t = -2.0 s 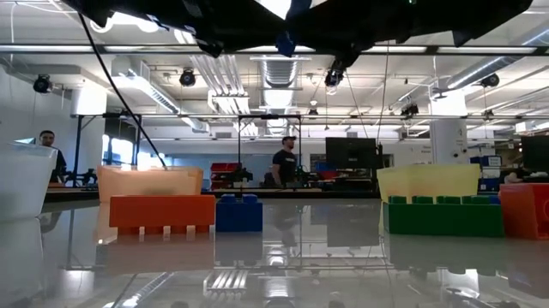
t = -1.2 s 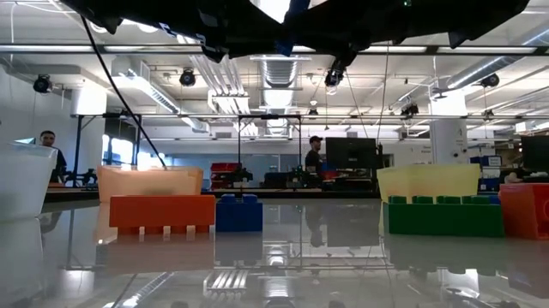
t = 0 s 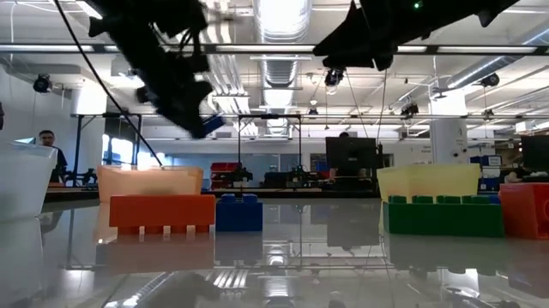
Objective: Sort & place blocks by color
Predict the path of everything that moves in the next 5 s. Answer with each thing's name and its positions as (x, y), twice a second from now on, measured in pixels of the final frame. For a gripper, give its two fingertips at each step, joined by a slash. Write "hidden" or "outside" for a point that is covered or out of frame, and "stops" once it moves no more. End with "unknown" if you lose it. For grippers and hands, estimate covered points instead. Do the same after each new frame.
blue toy brick: (208, 127) (149, 154) hidden hidden hidden hidden hidden hidden hidden hidden hidden
robot's left gripper: (194, 132)/(200, 134) (131, 153)/(139, 158) (127, 155)/(142, 162) (167, 130)/(180, 130) (212, 91)/(222, 85) (211, 95)/(220, 89) (211, 94)/(220, 88) (211, 94)/(220, 89) (211, 95)/(219, 89) (211, 95)/(219, 89) (209, 97)/(216, 93)
robot's right gripper: (314, 53)/(323, 63) (314, 64)/(322, 72) (315, 64)/(323, 74) (332, 74)/(334, 92) (382, 66)/(376, 84) (524, 68)/(480, 91) outside outside outside outside outside

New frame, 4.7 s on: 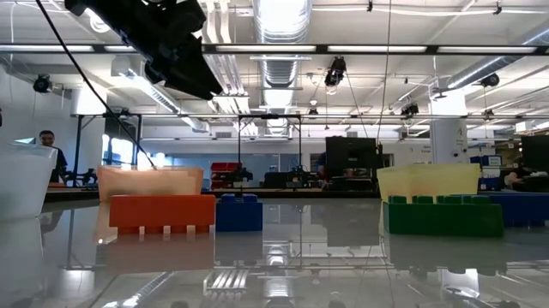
red toy brick: hidden hidden hidden (422, 81) (390, 115) (418, 146) hidden hidden hidden hidden hidden
robot's left gripper: (209, 97)/(218, 92) (211, 93)/(218, 90) (213, 89)/(220, 87) (201, 79)/(207, 76) (196, 81)/(202, 79) (196, 82)/(203, 78) (197, 84)/(203, 81) (199, 89)/(207, 85) (216, 63)/(224, 51) (230, 21)/outside (241, 23)/outside
robot's right gripper: outside outside outside (430, 90)/(438, 94) (391, 121)/(399, 121) (425, 164)/(435, 162) (413, 145)/(428, 145) (393, 102)/(398, 113) (477, 88)/(448, 106) (531, 131)/(485, 142) (521, 159)/(477, 167)

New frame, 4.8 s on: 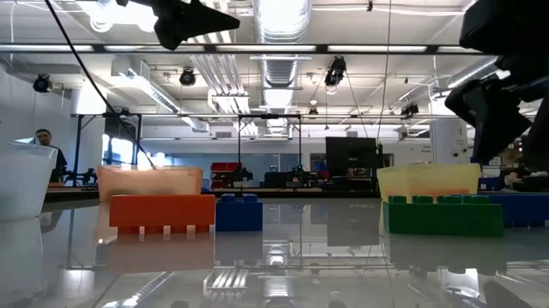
blue toy brick: (513, 210) (513, 210) (491, 190) (441, 141) (358, 18) (330, 9) (321, 6) (319, 9) (287, 55) (189, 120) (163, 150)
robot's left gripper: (238, 24)/outside (241, 23)/outside (241, 24)/outside (241, 24)/(248, 0) (254, 25)/(262, 1) outside outside outside (287, 45)/(297, 39) (186, 115)/(194, 116) (164, 150)/(167, 152)
robot's right gripper: (529, 151)/(482, 160) (523, 176)/(478, 182) (519, 225)/(483, 220) (465, 168)/(448, 169) outside/(333, 5) outside/(309, 5) outside/(303, 4) outside/(301, 12) (299, 39)/(302, 59) (329, 34)/(335, 45) (338, 21)/(342, 32)

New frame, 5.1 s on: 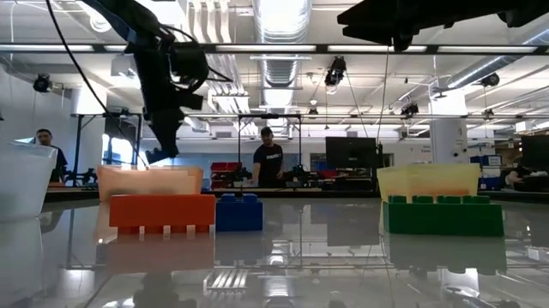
blue toy brick: (161, 154) (158, 182) hidden hidden hidden hidden hidden hidden hidden hidden hidden
red toy brick: (162, 213) (162, 213) (162, 213) (162, 213) (162, 213) (162, 213) (162, 213) (162, 213) (162, 191) (253, 39) hidden
robot's left gripper: (166, 153)/(168, 155) (162, 166)/(160, 170) (167, 150)/(168, 154) (206, 108)/(208, 104) (185, 136)/(182, 124) (165, 175)/(148, 154) (180, 196)/(165, 185) (174, 217)/(159, 216) (165, 208)/(157, 207) (273, 29)/(276, 22) outside
robot's right gripper: (338, 21)/(342, 32) (338, 26)/(343, 36) (338, 29)/(343, 39) (338, 29)/(343, 39) (339, 31)/(343, 41) (339, 32)/(343, 41) (339, 33)/(343, 42) (339, 33)/(343, 43) (339, 33)/(343, 42) outside/(327, 13) outside

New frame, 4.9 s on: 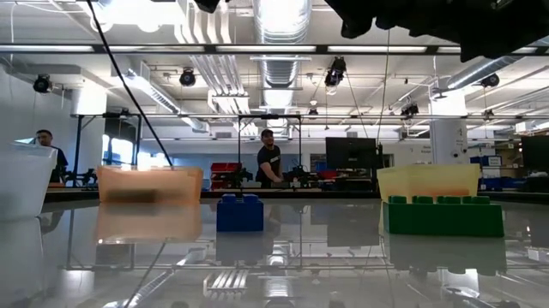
red toy brick: hidden (282, 0) (311, 4) (319, 41) (326, 78) (333, 115) (399, 149) hidden hidden hidden hidden
robot's left gripper: outside outside outside outside (313, 2)/outside (272, 46)/(285, 39) (269, 48)/(283, 41) (268, 50)/(281, 44) (264, 63)/(276, 56) (226, 118)/(195, 105) (251, 137)/(204, 136)
robot's right gripper: outside outside outside outside outside (314, 101)/(317, 100) (390, 158)/(399, 154) (391, 169)/(404, 164) (376, 144)/(387, 143) (372, 113)/(378, 117) (370, 113)/(376, 117)

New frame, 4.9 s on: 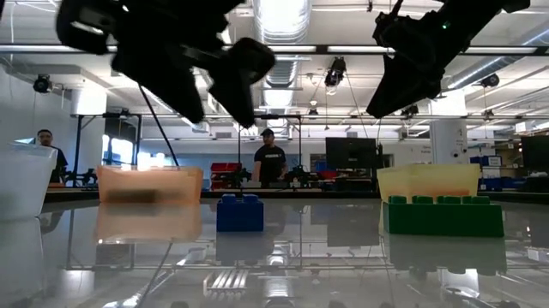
blue toy brick: (239, 214) (239, 214) (249, 213) (242, 214) (236, 180) (194, 115) (166, 103) (153, 132) (140, 160) (137, 173) (137, 181)
robot's left gripper: (242, 123)/(197, 117) (260, 186)/(209, 195) (270, 194)/(221, 204) (260, 226)/(225, 232) (262, 190)/(242, 196) (224, 106)/(215, 102) (179, 97)/(176, 99) (146, 147)/(149, 151) (135, 162)/(139, 167) (136, 163)/(141, 168) (139, 162)/(147, 168)
robot's right gripper: (369, 113)/(375, 116) (371, 115)/(376, 118) (373, 117)/(378, 120) (372, 117)/(378, 120) (371, 116)/(376, 119) (358, 103)/(363, 105) (348, 87)/(352, 90) stops

